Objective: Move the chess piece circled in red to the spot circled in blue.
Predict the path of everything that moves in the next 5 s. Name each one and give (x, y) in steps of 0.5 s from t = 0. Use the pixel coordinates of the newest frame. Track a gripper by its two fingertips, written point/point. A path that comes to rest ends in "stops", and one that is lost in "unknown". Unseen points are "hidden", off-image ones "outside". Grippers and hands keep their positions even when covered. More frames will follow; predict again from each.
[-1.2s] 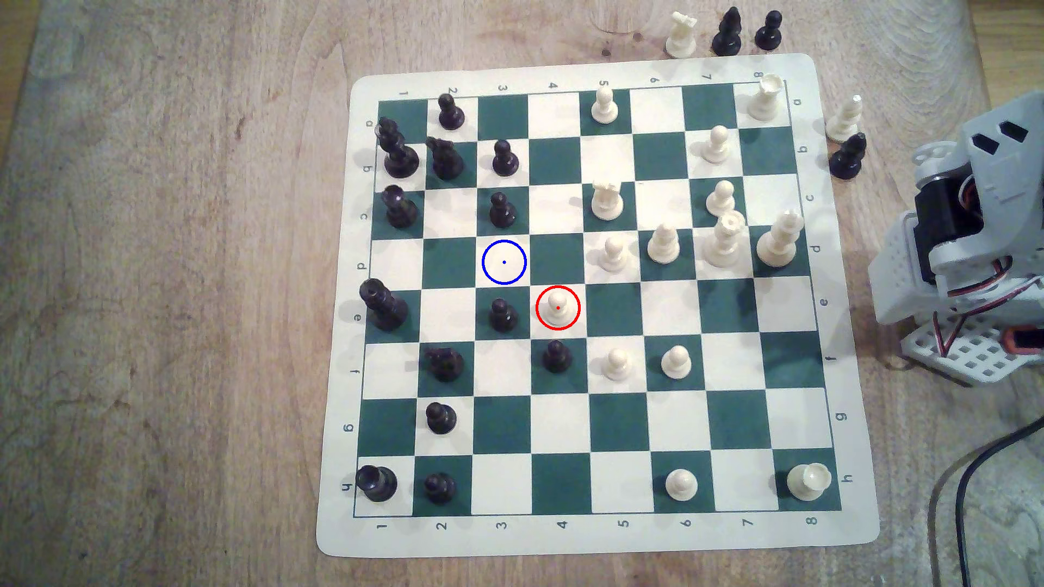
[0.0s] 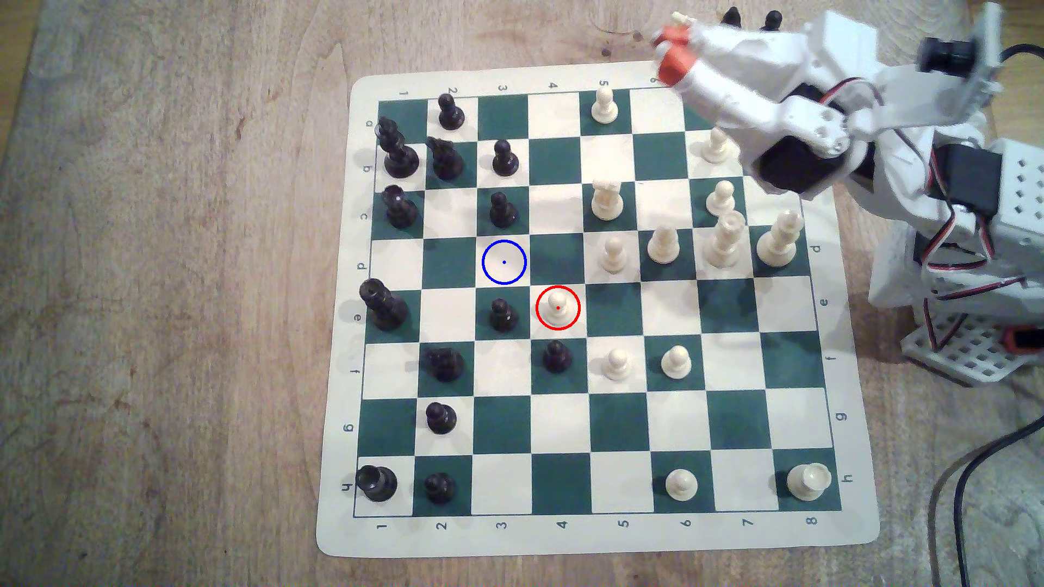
gripper: (663, 33)/(663, 33) (599, 143)/(599, 143) (571, 263)/(571, 276) (542, 288)/(543, 308) (556, 281)/(556, 300) (558, 294)/(558, 317) (551, 303)/(551, 324) (546, 302)/(546, 322) (544, 302)/(544, 313) (558, 301)/(558, 311) (518, 263)/(517, 273)

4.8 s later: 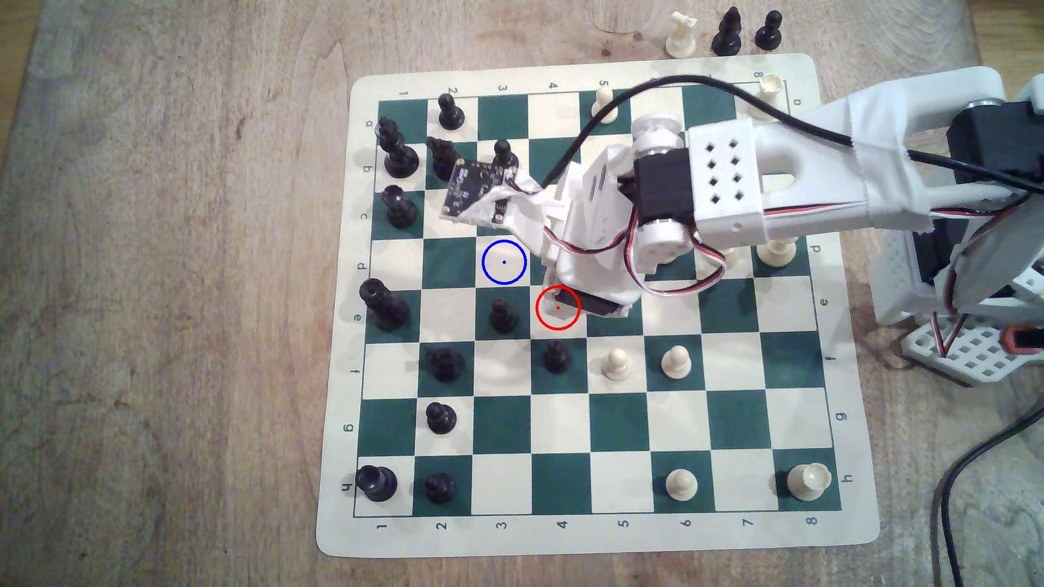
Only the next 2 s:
gripper: (551, 292)/(551, 303) (501, 249)/(500, 259) (497, 248)/(495, 257) (496, 249)/(494, 258) (493, 251)/(488, 279)

